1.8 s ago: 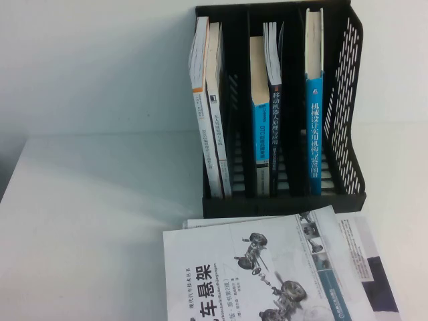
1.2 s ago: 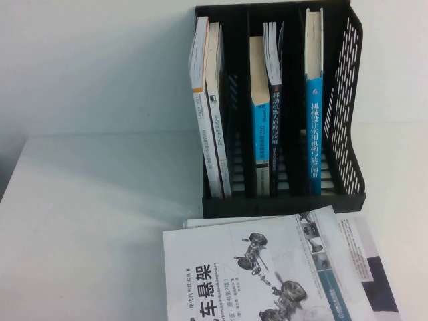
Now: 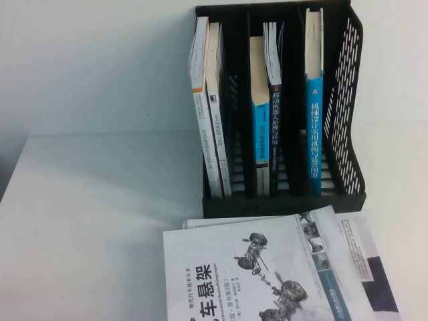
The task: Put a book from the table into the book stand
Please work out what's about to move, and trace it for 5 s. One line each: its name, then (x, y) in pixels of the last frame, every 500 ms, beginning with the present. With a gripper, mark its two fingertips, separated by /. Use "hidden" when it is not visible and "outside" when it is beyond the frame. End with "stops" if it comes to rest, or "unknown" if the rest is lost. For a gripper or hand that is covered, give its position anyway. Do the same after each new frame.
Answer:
white book with car suspension cover: (262, 281) (262, 281) (262, 281) (262, 281) (262, 281) (262, 281) (262, 281) (262, 281) (262, 281) (254, 282) (242, 284)
robot's left gripper: outside outside outside outside outside outside (26, 263)/(26, 263) (92, 265)/(92, 265) (112, 269)/(112, 269) (113, 275)/(113, 275) (104, 290)/(109, 284)
robot's right gripper: outside outside outside outside outside outside outside (426, 217)/(426, 217) (389, 244)/(389, 244) (344, 262)/(344, 262) (332, 265)/(332, 265)

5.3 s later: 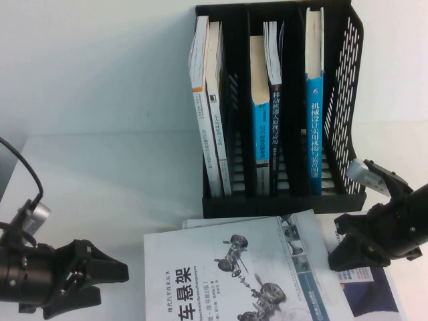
white book with car suspension cover: (242, 284) (233, 284) (227, 281) (209, 270) (158, 227) (199, 196) (294, 170) (308, 110) (322, 50) (321, 41) (322, 67)
robot's left gripper: (102, 293)/(124, 272) (151, 303)/(172, 280) (168, 298)/(172, 294) (159, 279)/(163, 274) (92, 200)/(100, 196) (144, 177)/(153, 176) (294, 103)/(306, 104) (301, 27)/(312, 26) outside outside (288, 7)/(300, 7)
robot's right gripper: (332, 265)/(332, 265) (323, 268)/(323, 268) (324, 269)/(324, 269) (334, 234)/(334, 234) (345, 219)/(345, 219) (411, 215)/(411, 215) outside outside outside stops

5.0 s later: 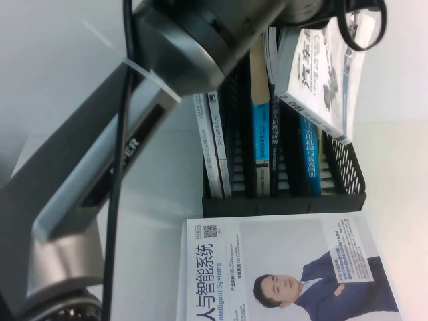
white book with car suspension cover: (322, 67) (320, 71) (309, 60) (310, 79) (307, 85) (311, 83) (317, 81) (322, 100) (324, 134) stops
robot's left gripper: (288, 7)/(300, 7) (278, 9)/(289, 9) outside (283, 21)/(294, 22) (288, 20)/(298, 20) (290, 15)/(300, 15) (261, 5)/(297, 7) outside outside outside (172, 23)/(172, 23)
robot's right gripper: outside outside (385, 68)/(385, 68) (368, 62)/(368, 62) (340, 100)/(340, 100) (363, 55)/(363, 55) (396, 47)/(396, 47) (396, 71)/(396, 71) (383, 136)/(383, 136) (342, 197)/(358, 189) (313, 205)/(338, 196)

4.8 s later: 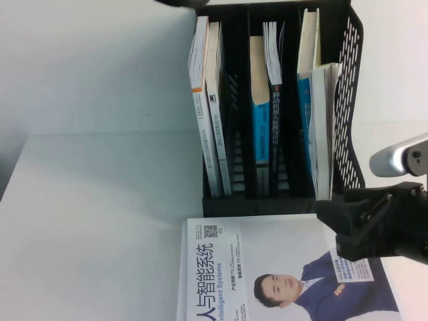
robot's left gripper: outside (149, 113)/(149, 114) (133, 111)/(133, 111) (112, 114)/(112, 115) (108, 115)/(109, 115) (108, 116)/(108, 116) (107, 122)/(108, 122) (110, 127)/(110, 127) (100, 121)/(100, 121) stops
robot's right gripper: (320, 206)/(345, 197) (299, 184)/(325, 174) (287, 172)/(318, 163) (289, 172)/(320, 167) (283, 172)/(315, 165) (295, 162)/(327, 156) (295, 152)/(343, 146) (317, 141)/(366, 142) (298, 145)/(346, 144) (293, 143)/(341, 140) (304, 142)/(350, 140)

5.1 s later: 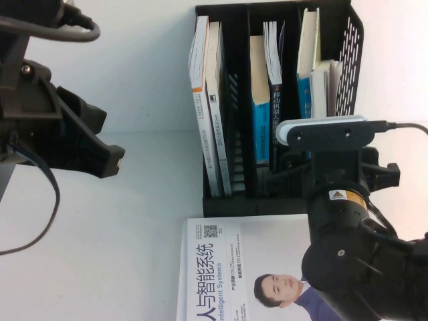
white book with car suspension cover: (324, 132) (328, 131) (340, 94) (356, 77) (343, 77) (345, 89) (346, 94) stops
hardcover book with blue spine: (310, 102) (310, 102) (311, 102) (324, 102) (329, 102) stops
robot's left gripper: (99, 120)/(99, 120) (99, 119)/(99, 119) (99, 118)/(99, 118) (95, 111)/(95, 111) (100, 102)/(100, 102) (103, 108)/(103, 108) (108, 112)/(108, 112) (148, 174)/(148, 174) (163, 217)/(163, 217) (163, 217)/(163, 217) (65, 237)/(65, 237)
robot's right gripper: (301, 146)/(345, 144) (318, 142)/(329, 141) (329, 51)/(341, 48) (358, 47)/(369, 46) (332, 20)/(343, 18) (330, 16)/(349, 11) outside outside outside outside outside

